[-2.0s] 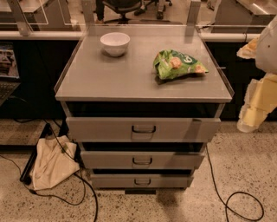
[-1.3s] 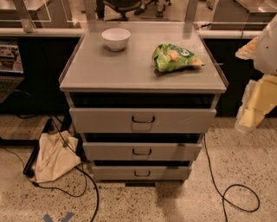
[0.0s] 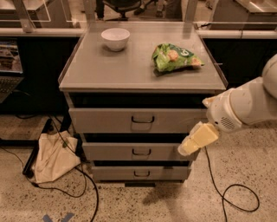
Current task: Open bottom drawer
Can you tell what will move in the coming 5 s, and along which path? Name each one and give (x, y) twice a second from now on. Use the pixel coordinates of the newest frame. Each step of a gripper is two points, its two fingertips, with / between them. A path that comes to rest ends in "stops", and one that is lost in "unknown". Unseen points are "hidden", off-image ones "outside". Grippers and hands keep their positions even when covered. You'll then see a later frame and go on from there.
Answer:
robot gripper with yellow fingers: (181, 152)/(203, 102) (177, 144)/(190, 120) (181, 136)/(186, 126) (183, 137)/(183, 133) (181, 147)/(181, 144) (183, 152)/(183, 148) (183, 156)/(183, 152) (182, 159)/(182, 155) (182, 162)/(182, 158) (182, 164)/(182, 160) (182, 166)/(182, 162)

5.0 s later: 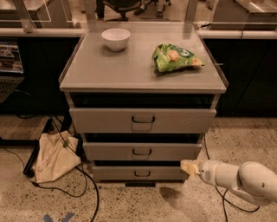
robot gripper with yellow fingers: (182, 166)/(182, 162) (177, 175)/(177, 171) (175, 179)/(175, 175) (178, 177)/(178, 174) (177, 178)/(177, 175) (174, 176)/(175, 172) (172, 175)/(173, 171) (170, 174)/(170, 170) (168, 173)/(168, 170) (160, 169)/(161, 166) (157, 166)/(158, 163)

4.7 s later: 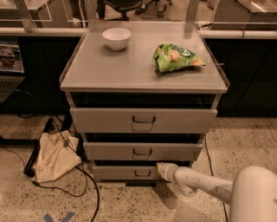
gray drawer with black handle: (142, 171) (142, 171) (142, 171) (142, 171) (142, 171) (142, 171) (142, 172) (142, 172) (142, 174) (142, 176) (142, 177)

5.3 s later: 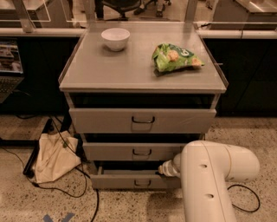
gray drawer with black handle: (142, 177) (142, 177) (142, 177) (142, 179) (143, 183) (143, 188) (143, 188) (143, 192) (143, 195) stops
robot gripper with yellow fingers: (159, 171)/(160, 168) (159, 171)/(160, 168) (159, 173)/(160, 170) (161, 175)/(161, 172) (165, 181)/(166, 178) (169, 188)/(169, 184) (169, 192)/(170, 189) (171, 197)/(172, 194) (174, 199)/(175, 196) (173, 189)/(173, 186) (170, 182)/(170, 179)

